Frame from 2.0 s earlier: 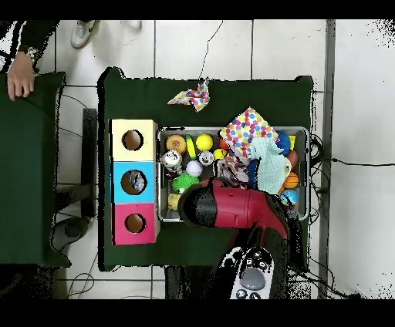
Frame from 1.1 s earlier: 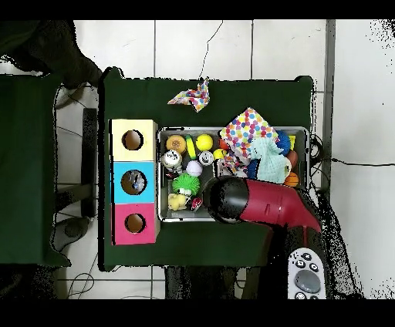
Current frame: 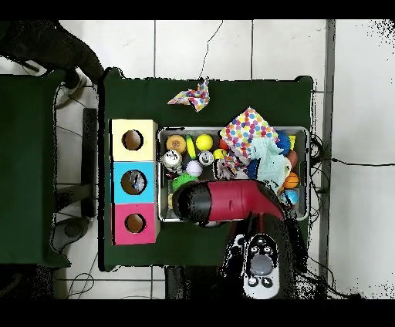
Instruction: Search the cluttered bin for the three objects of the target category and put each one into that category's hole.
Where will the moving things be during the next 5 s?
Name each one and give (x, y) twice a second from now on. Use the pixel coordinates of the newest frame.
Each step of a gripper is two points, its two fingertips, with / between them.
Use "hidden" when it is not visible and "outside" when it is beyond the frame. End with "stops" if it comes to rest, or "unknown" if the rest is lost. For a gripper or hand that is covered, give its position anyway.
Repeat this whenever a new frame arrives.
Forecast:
gripper: (220, 199)/(233, 200) (217, 204)/(229, 204) (213, 201)/(225, 201) (195, 203)/(206, 202) (186, 203)/(197, 202) (186, 197)/(197, 196) (186, 195)/(197, 194) (189, 189)/(200, 189) (190, 188)/(201, 188) (191, 186)/(195, 186) (194, 186)/(194, 186)

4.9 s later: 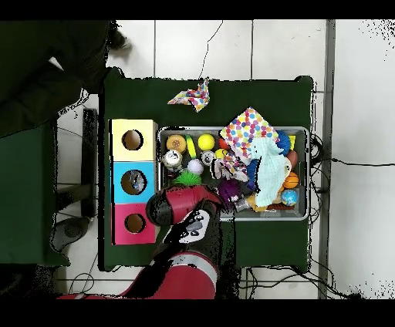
green spiky ball: (188, 181) hidden hidden hidden hidden hidden hidden hidden hidden hidden (233, 162)
yellow plush toy: hidden hidden hidden (201, 203) (208, 200) (215, 197) (220, 194) (222, 192) (226, 188) (230, 182) (221, 174)
gripper: (194, 186)/(194, 186) (205, 195)/(205, 195) (214, 195)/(214, 195) (216, 189)/(216, 189) (216, 187)/(216, 187) (232, 186)/(232, 186) (238, 183)/(238, 183) (239, 180)/(239, 180) (243, 174)/(243, 174) (247, 169)/(247, 169) (237, 161)/(237, 161)

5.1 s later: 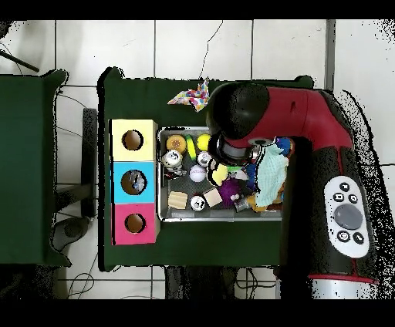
green spiky ball: (233, 162) (233, 147) (244, 137) (252, 135) (234, 152) (205, 172) (207, 175) (207, 175) (207, 175) hidden hidden
yellow plush toy: (219, 173) (218, 159) (228, 149) (235, 146) (212, 150) (206, 153) (206, 154) hidden hidden (206, 154) (206, 154)
crumpled polka-dot paper: (235, 167) (235, 167) (228, 168) (228, 168) (215, 176) (210, 189) stops
gripper: (236, 160)/(236, 160) (234, 145)/(234, 145) (246, 134)/(246, 134) (259, 132)/(259, 132) (250, 131)/(265, 135) (246, 128)/(262, 132) (230, 130)/(245, 132) (211, 135)/(226, 136) (204, 145)/(219, 145) (202, 149)/(215, 149) (201, 156)/(214, 156)

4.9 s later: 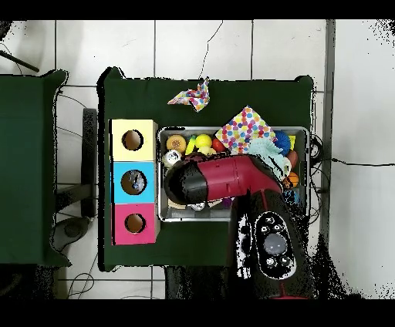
tall silver can: (172, 160) (172, 160) (172, 160) (172, 160) (172, 158) (171, 158) (171, 158) (172, 157) (172, 157) (170, 151) (171, 143)
gripper: (201, 155)/(214, 155) (194, 166)/(207, 164) (182, 173)/(192, 170) (177, 169)/(188, 166) (184, 165)/(195, 163) (186, 164)/(196, 162) (186, 165)/(197, 164) (182, 167)/(192, 168) (183, 167)/(193, 169) (186, 160)/(196, 163) (185, 155)/(191, 156)

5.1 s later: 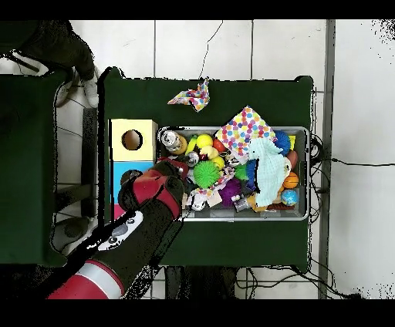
gripper: (186, 155)/(189, 155) (188, 155)/(188, 155) (190, 155)/(190, 155) (222, 158)/(222, 158) (240, 159)/(240, 159) (221, 161)/(221, 161) (209, 162)/(221, 165) (207, 165)/(218, 167) (197, 173)/(208, 174) (188, 180)/(198, 180) (185, 183)/(195, 184)

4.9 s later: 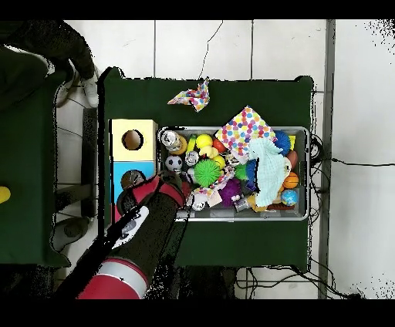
gripper: (185, 183)/(195, 183) (186, 180)/(196, 181) (190, 175)/(199, 175) (187, 175)/(196, 176) (185, 172)/(194, 173) (178, 156)/(188, 159) (176, 137)/(188, 141) (185, 140)/(196, 145) (201, 147)/(201, 147) (211, 149)/(211, 149) (224, 153)/(224, 153)

